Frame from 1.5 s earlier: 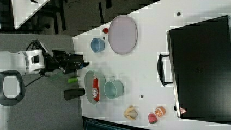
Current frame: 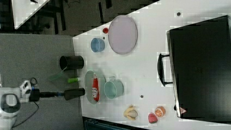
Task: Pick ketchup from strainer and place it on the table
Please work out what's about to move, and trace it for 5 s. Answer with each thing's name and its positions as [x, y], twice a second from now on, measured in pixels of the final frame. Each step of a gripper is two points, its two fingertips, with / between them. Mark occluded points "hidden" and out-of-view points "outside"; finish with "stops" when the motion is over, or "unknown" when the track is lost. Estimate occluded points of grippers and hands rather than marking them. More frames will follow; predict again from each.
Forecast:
red ketchup bottle: [95, 89] [95, 89] [95, 89] [95, 89] [95, 89] [93, 87] [78, 78] [68, 70] [100, 66] [132, 62] [143, 64]
black two-finger gripper: [65, 94]/[57, 95] [78, 94]/[72, 95] [91, 94]/[88, 95] [98, 94]/[97, 95] [98, 93]/[97, 93] [95, 92]/[94, 93] [82, 84]/[77, 86] [74, 77]/[65, 79] [105, 75]/[98, 76] [136, 72]/[131, 73] [146, 73]/[143, 74]

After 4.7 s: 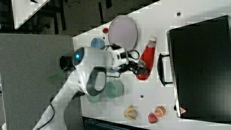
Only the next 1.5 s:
red ketchup bottle: [147, 61] [141, 67] [137, 67] [135, 65]
black two-finger gripper: [150, 71]/[145, 72] [144, 75]/[140, 76] [129, 65]/[124, 67] [111, 51]/[103, 54]

